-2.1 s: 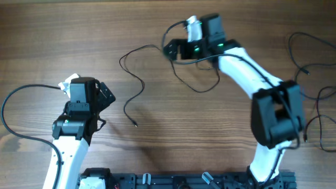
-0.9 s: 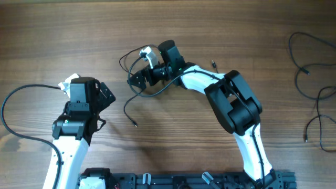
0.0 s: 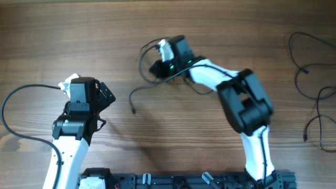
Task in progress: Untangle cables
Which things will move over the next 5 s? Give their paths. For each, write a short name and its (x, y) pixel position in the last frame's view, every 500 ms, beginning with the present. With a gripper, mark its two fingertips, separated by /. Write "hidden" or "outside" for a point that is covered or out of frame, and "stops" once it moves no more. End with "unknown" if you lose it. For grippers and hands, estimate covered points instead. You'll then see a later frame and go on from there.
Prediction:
thin black cable: (170, 71) (210, 43) (244, 9) (267, 22) (266, 26) (261, 27) stops
robot's right gripper: (152, 68)/(153, 68) outside outside outside outside outside (252, 5)/(278, 5) (251, 8)/(280, 7) (259, 37)/(291, 40) (253, 46)/(283, 50) (253, 46)/(283, 49)

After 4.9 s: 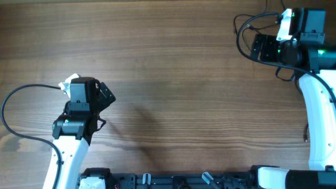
robot's left gripper: (81, 105)/(104, 89) (81, 105)/(104, 89) (81, 105)/(104, 89) (82, 109)/(105, 94) (92, 101)/(113, 91) (84, 103)/(105, 95) (86, 101)/(113, 99) stops
robot's right gripper: (253, 46)/(283, 49) (253, 46)/(283, 49) (253, 46)/(283, 49) (253, 46)/(283, 49) (253, 46)/(283, 49) (253, 46)/(283, 49) (253, 46)/(283, 49) (253, 46)/(283, 49) (253, 46)/(283, 49) (253, 46)/(283, 49) (254, 29)/(285, 32)

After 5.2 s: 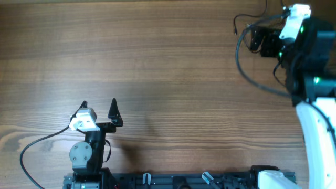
robot's right gripper: (252, 29)/(282, 31) (243, 56)/(271, 53) (242, 83)/(269, 78) (236, 96)/(259, 95) (238, 98)/(262, 95) (238, 98)/(262, 95) (239, 97)/(263, 95) (238, 99)/(268, 93) (236, 100)/(266, 94) (236, 100)/(266, 94) (232, 101)/(261, 93)

